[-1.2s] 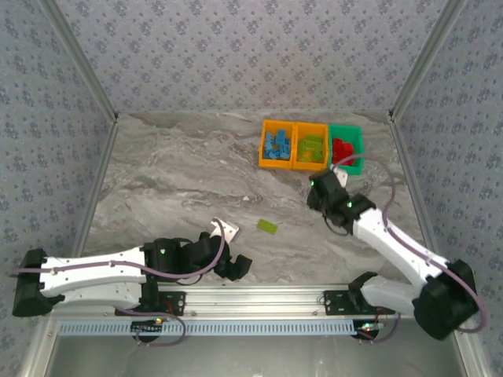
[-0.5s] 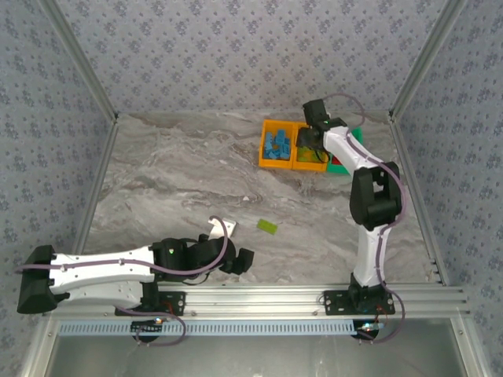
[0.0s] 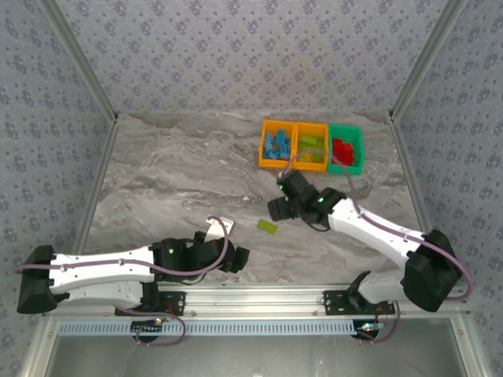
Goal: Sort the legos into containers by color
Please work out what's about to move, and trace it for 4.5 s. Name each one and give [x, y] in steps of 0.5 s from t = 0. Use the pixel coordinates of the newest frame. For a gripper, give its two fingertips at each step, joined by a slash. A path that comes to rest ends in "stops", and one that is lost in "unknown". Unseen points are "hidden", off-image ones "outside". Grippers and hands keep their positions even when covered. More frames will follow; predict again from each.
lime green lego brick: [267, 226] [267, 226] hidden hidden hidden hidden [308, 148] stops
robot's left gripper: [215, 238]/[243, 249] [210, 240]/[237, 251] [211, 242]/[238, 252] [236, 239]/[260, 253] [234, 234]/[259, 245] [212, 232]/[239, 240] [175, 194]/[206, 199] [131, 199]/[161, 195] [138, 185]/[165, 181] [140, 182]/[166, 179]
robot's right gripper: [275, 207]/[298, 200] [265, 235]/[281, 225] [266, 227]/[272, 223] [292, 197]/[299, 198] [308, 137]/[315, 139] [301, 134]/[314, 138] [345, 166]/[372, 175] [348, 190]/[375, 197] [341, 181]/[368, 185] [341, 180]/[368, 184]

